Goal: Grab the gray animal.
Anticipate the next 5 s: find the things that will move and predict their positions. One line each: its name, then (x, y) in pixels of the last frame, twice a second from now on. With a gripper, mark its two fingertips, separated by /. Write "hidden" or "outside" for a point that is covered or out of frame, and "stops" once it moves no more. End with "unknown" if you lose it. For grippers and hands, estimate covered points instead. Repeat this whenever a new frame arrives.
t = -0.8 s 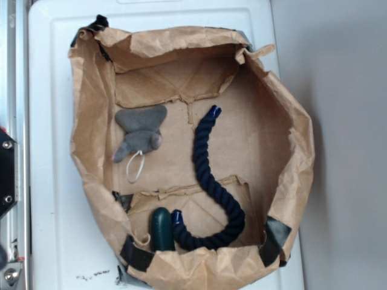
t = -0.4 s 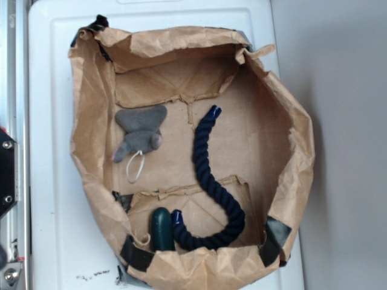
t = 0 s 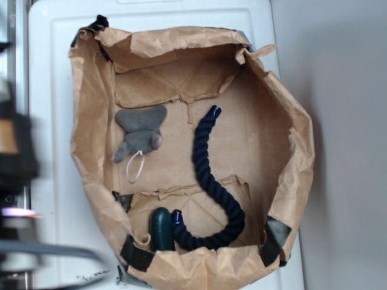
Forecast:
black robot gripper: outside outside outside outside outside outside outside outside (121, 237)/(156, 165) (210, 184)/(258, 116) (205, 167)/(255, 104)

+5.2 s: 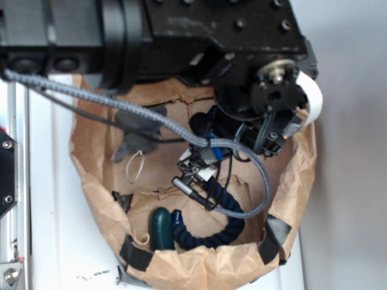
gray plush animal: (139, 129) (139, 129) (139, 129) (139, 129) (139, 129) (139, 129) (139, 129) (139, 129) (140, 131) (144, 134) (144, 140)
black robot gripper: (195, 164)/(245, 103) (192, 162)/(242, 100) (180, 148)/(230, 88) (145, 135)/(197, 80) (115, 133)/(172, 82) (117, 145)/(176, 99) (120, 149)/(180, 109) (113, 139)/(171, 106) (123, 136)/(156, 118) (131, 135)/(151, 123) (130, 141)/(151, 129)

